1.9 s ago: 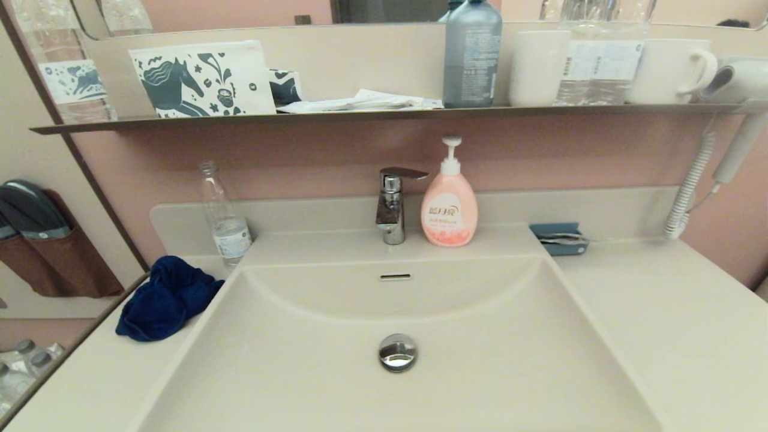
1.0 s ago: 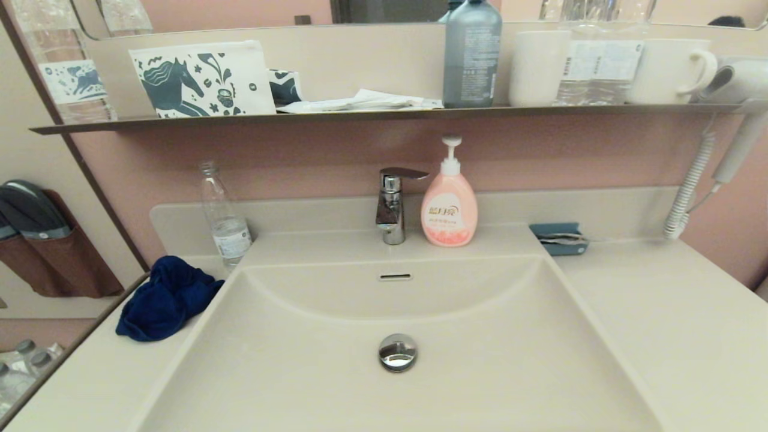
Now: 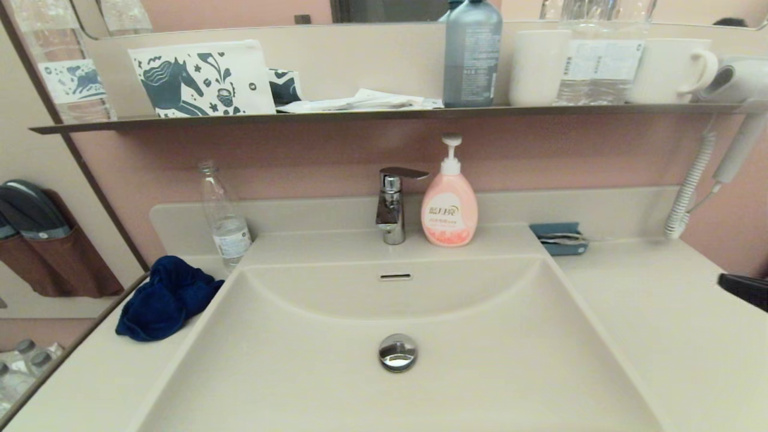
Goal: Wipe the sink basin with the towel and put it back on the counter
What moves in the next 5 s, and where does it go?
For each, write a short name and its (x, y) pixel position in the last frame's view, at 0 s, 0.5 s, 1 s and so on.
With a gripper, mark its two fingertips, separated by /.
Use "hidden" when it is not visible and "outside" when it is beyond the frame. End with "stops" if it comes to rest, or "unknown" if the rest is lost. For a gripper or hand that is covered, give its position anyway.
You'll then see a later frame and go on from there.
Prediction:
robot's right gripper: (714, 275)/(715, 275) (528, 232)/(529, 232) (452, 194)/(453, 194) (418, 179)/(419, 179) (413, 157)/(414, 157) (417, 155)/(418, 155) (424, 161)/(425, 161) (422, 119)/(423, 118) (418, 128)/(419, 128) (426, 141)/(427, 141) (417, 151)/(418, 151)

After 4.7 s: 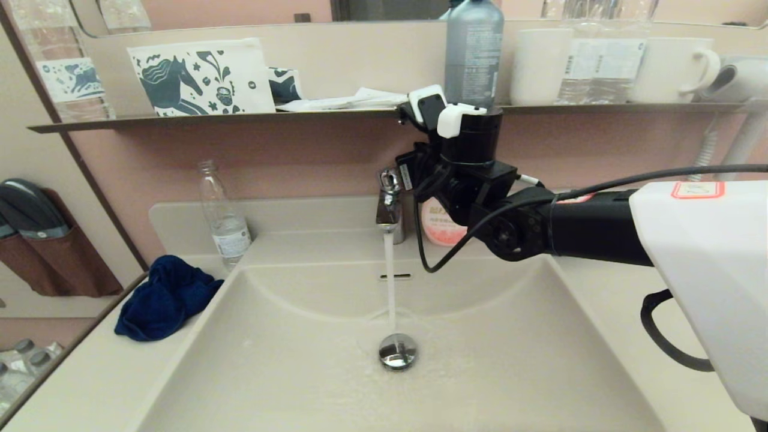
robot's right gripper: (422, 145)/(423, 144) (418, 161)/(419, 161) (421, 167)/(422, 167) (425, 172)/(426, 171) (561, 190)/(562, 190) outside outside outside outside outside outside

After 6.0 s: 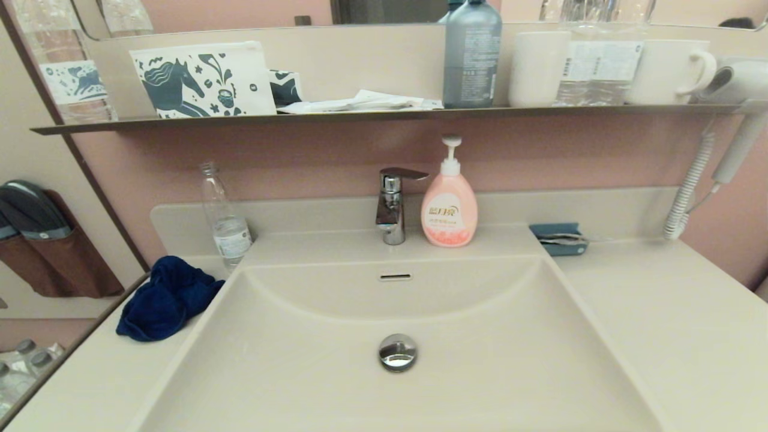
robot's left gripper: outside outside outside outside outside (64, 345)/(66, 346) (121, 280)/(122, 280) (130, 280)/(131, 281) (120, 292)/(135, 293) (114, 286)/(158, 289) (121, 285)/(173, 288)

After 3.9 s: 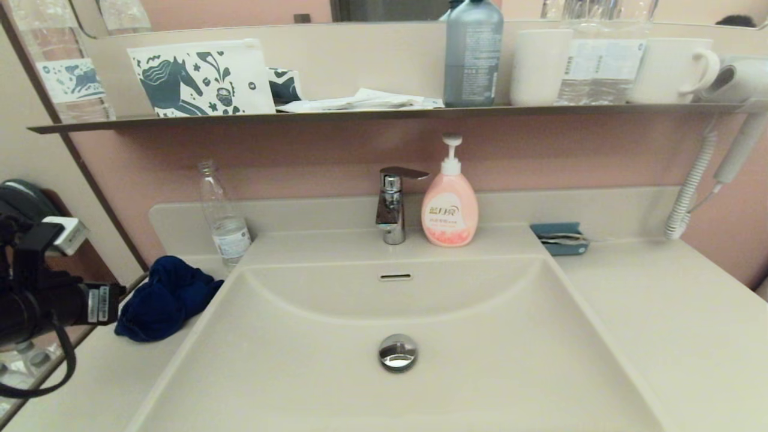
dark blue towel: (167, 298) (167, 298) (167, 298) (167, 298) (167, 298) (163, 295) (142, 296) (113, 306) (135, 313) (233, 306) (306, 335)
robot's left gripper: (124, 293)/(127, 293) (113, 286)/(153, 288) (118, 286)/(169, 288) (134, 288)/(185, 290) (144, 286)/(192, 289) (160, 287)/(174, 288) (140, 280)/(148, 280) (109, 284)/(119, 284) (128, 284)/(138, 285) (235, 271)/(245, 272) (325, 316)/(335, 317)

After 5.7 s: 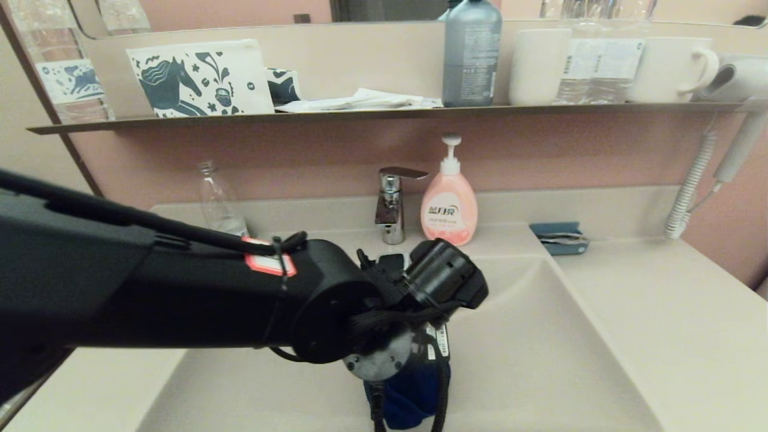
dark blue towel: (403, 373) (459, 390) (514, 397) (527, 406) (478, 414) (427, 413) (362, 404) (310, 391) (299, 372) (307, 350) (323, 334)
robot's left gripper: (403, 340)/(413, 340) (456, 361)/(466, 361) (521, 374)/(532, 373) (536, 382)/(546, 382) (474, 405)/(484, 406) (415, 412)/(424, 414) (351, 404)/(359, 408) (305, 389)/(313, 393) (276, 365)/(283, 368) (297, 330)/(304, 331) (326, 317)/(332, 317)

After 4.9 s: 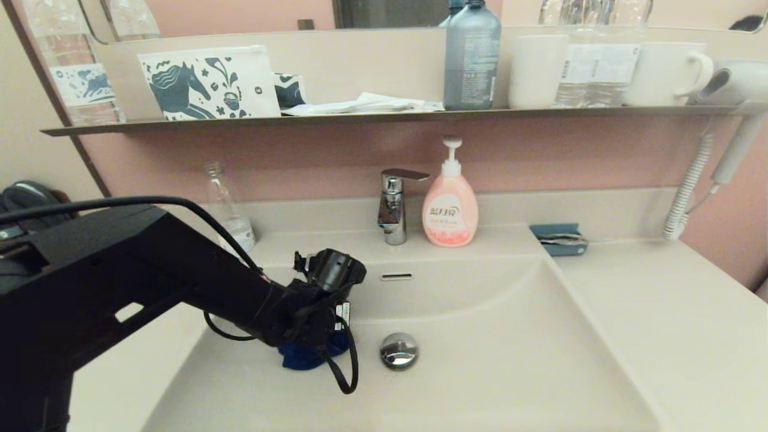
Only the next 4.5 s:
dark blue towel: (313, 334) (349, 334) (384, 334) (414, 345) (433, 380) (385, 418) (306, 405) (274, 365) (250, 330) (277, 326)
robot's left gripper: (317, 316)/(324, 316) (361, 324)/(368, 324) (397, 317)/(403, 316) (430, 318)/(438, 318) (443, 365)/(452, 366) (397, 429)/(406, 431) (306, 415)/(315, 420) (242, 364)/(249, 368) (248, 320)/(256, 323) (280, 324)/(287, 326)

